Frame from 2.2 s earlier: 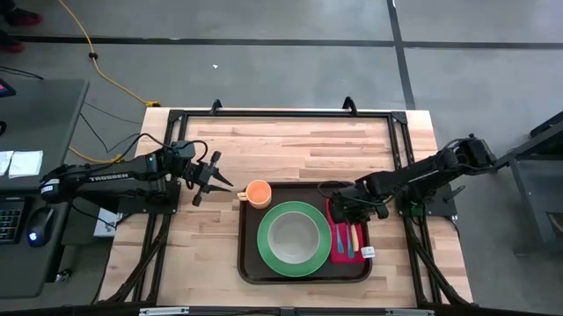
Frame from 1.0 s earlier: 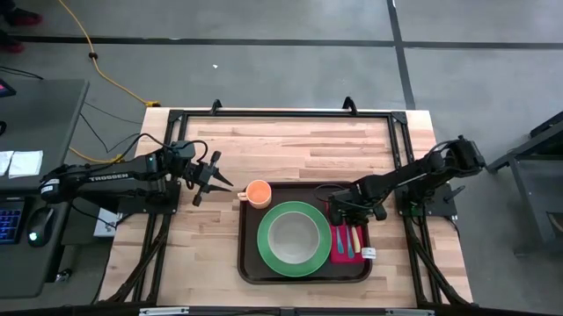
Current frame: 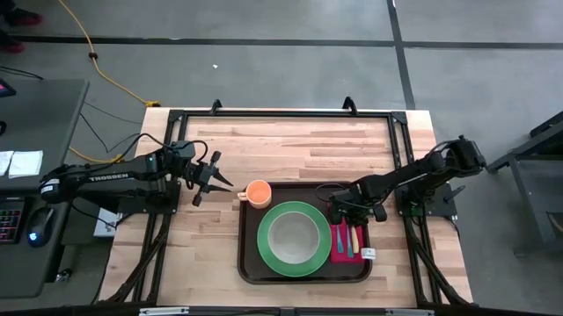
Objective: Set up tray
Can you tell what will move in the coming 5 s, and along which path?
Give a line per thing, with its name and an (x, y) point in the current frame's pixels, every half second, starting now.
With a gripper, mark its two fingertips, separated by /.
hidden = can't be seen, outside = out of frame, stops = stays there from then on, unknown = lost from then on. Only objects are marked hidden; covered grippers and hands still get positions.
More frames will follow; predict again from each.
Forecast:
robot's left gripper: (233, 186)/(231, 192) (233, 186)/(231, 192) (233, 186)/(231, 192) (233, 186)/(231, 192) (233, 186)/(231, 192) (233, 186)/(231, 191) (233, 186)/(231, 192) (232, 191)/(229, 196) (232, 177)/(230, 184) (218, 172)/(217, 179) (213, 169)/(213, 176)
robot's right gripper: (349, 227)/(350, 227) (349, 228)/(353, 228) (349, 228)/(352, 228) (352, 217)/(355, 218) (352, 199)/(355, 199) (356, 188)/(359, 188) (357, 183)/(360, 182) (363, 177)/(366, 176) (367, 165)/(369, 164) (371, 159)/(373, 158) (374, 157)/(376, 156)

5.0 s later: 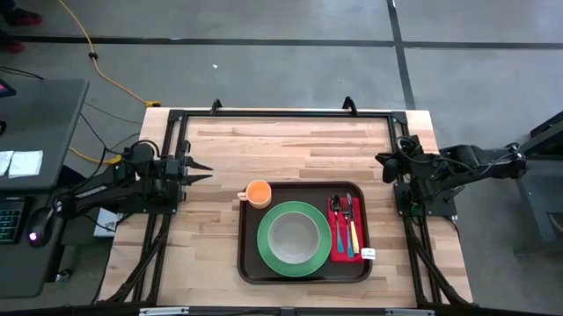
robot's left gripper: (213, 169)/(213, 176) (211, 168)/(210, 174) (214, 173)/(214, 179) (212, 175)/(211, 182) (211, 177)/(210, 184) (214, 180)/(213, 186) (217, 177)/(216, 184) (217, 180)/(216, 187) (221, 177)/(221, 183) (222, 172)/(222, 179) (222, 171)/(222, 177)
robot's right gripper: (374, 157)/(376, 156) (375, 155)/(377, 154) (375, 156)/(377, 154) (369, 166)/(369, 164) (369, 171)/(369, 169) (368, 171)/(368, 169) (356, 179)/(356, 177) stops

